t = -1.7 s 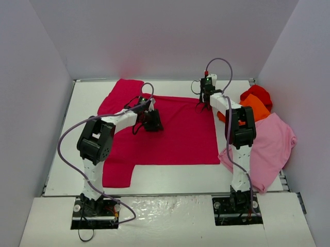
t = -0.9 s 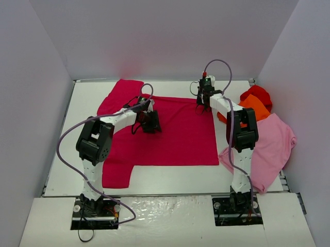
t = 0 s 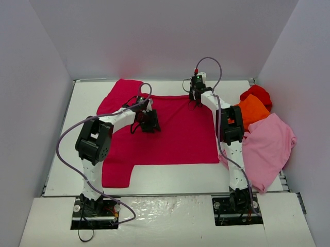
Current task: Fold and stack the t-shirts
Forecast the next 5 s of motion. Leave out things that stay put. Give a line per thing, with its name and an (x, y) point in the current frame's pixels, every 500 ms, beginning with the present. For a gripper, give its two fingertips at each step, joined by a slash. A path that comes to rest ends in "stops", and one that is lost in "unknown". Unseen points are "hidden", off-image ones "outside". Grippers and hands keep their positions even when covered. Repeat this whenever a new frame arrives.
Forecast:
left gripper: (154, 132)/(160, 131) (146, 129)/(156, 127) (136, 133)/(149, 131) (118, 154)/(132, 151) (103, 172)/(119, 167) (101, 182)/(120, 176) (104, 189)/(123, 181) (105, 189)/(124, 180) (106, 185)/(122, 179) (111, 183)/(117, 180) (113, 175)/(116, 174)
right gripper: (190, 99)/(193, 100) (190, 96)/(198, 98) (190, 98)/(202, 102) (191, 123)/(205, 126) (196, 153)/(212, 156) (194, 155)/(210, 157) (194, 155)/(210, 158) (195, 156)/(210, 158) (196, 156)/(211, 158) (201, 154)/(213, 158) (203, 156)/(213, 160)

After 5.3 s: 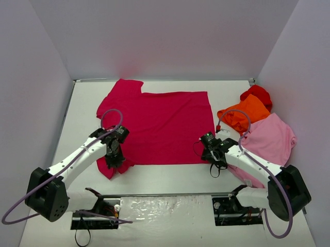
crimson t-shirt: (152, 128) (152, 128) (152, 126) (153, 120) (153, 119) (153, 116) stops
left gripper: (113, 168)/(117, 168) (113, 169)/(116, 169) (112, 162)/(115, 162) (112, 140)/(115, 139) (113, 129)/(116, 128) (114, 119)/(117, 119) (113, 120)/(116, 119) (112, 120)/(116, 120) (113, 121)/(117, 120) (113, 109)/(124, 107) (112, 109)/(125, 108)
right gripper: (202, 159)/(211, 162) (202, 160)/(207, 161) (203, 156)/(206, 157) (200, 144)/(204, 145) (197, 133)/(200, 134) (197, 121)/(200, 122) (197, 116)/(205, 118) (196, 113)/(209, 115) (195, 124)/(207, 126) stops

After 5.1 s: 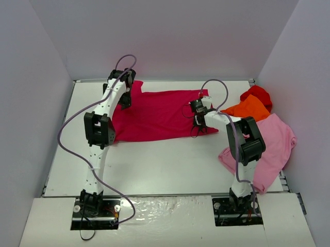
left gripper: (111, 110)/(125, 109) (100, 127)/(116, 124) (95, 143)/(112, 136) (100, 141)/(113, 135) (105, 135)/(110, 133) (103, 133)/(106, 132) (90, 144)/(104, 139) (92, 150)/(106, 144) (93, 148)/(106, 142) (91, 145)/(104, 136) (95, 143)/(107, 135)
right gripper: (194, 125)/(205, 128) (170, 128)/(182, 129) (143, 130)/(156, 130) (146, 133)/(158, 133) (151, 137)/(157, 138) (155, 140)/(159, 141) stops

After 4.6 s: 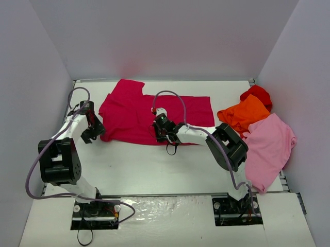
crimson t-shirt: (153, 117) (153, 116) (154, 117) (155, 118) (155, 119) (155, 119) (156, 118) (164, 122) stops
left gripper: (90, 143)/(104, 133) (96, 143)/(108, 135) (97, 139)/(105, 134) (98, 135)/(102, 132) (96, 134)/(99, 133) (92, 137)/(95, 135) (90, 135)/(93, 133) (79, 136)/(89, 130) (98, 136)/(109, 129) (120, 134)/(129, 128) (125, 130)/(134, 125)
right gripper: (157, 142)/(160, 142) (157, 141)/(160, 141) (159, 143)/(162, 143) (160, 144)/(163, 144) (161, 145)/(164, 145) (164, 145)/(168, 145) (168, 144)/(172, 144) (174, 147)/(184, 147) (165, 140)/(178, 140) (154, 131)/(167, 130) (163, 122)/(176, 121)

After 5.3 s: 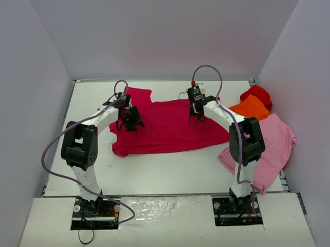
crimson t-shirt: (166, 123) (164, 123) (156, 122) (147, 122) stops
left gripper: (136, 131)/(144, 127) (144, 132)/(149, 128) (131, 132)/(136, 128) (119, 133)/(124, 128) (118, 133)/(124, 128) (118, 133)/(124, 128) (117, 133)/(124, 129) (117, 133)/(123, 129) (115, 134)/(122, 129) (112, 124)/(117, 120) (113, 124)/(116, 122)
right gripper: (190, 116)/(201, 117) (194, 119)/(200, 119) (199, 119)/(203, 120) (201, 116)/(205, 116) (197, 128)/(203, 129) (192, 140)/(201, 141) (190, 139)/(199, 140) (189, 140)/(197, 140) (191, 142)/(197, 142) stops

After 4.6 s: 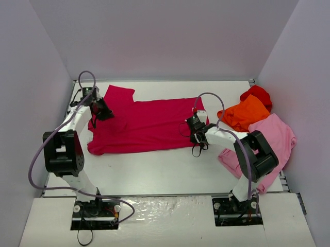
left gripper: (111, 118)/(114, 116) (114, 126)/(117, 124) (113, 126)/(116, 124) (108, 122)/(112, 120) (96, 108)/(107, 101) (99, 98)/(111, 92) (99, 92)/(111, 88) (103, 95)/(114, 91) (108, 92)/(118, 87) (111, 91)/(119, 86) (114, 90)/(118, 87)
right gripper: (191, 142)/(196, 143) (191, 142)/(196, 143) (192, 142)/(197, 143) (192, 143)/(197, 143) (190, 136)/(200, 137) (195, 111)/(207, 112) (195, 105)/(208, 107) (196, 111)/(209, 112) (197, 114)/(210, 115) (198, 117)/(210, 118) (199, 112)/(209, 113)

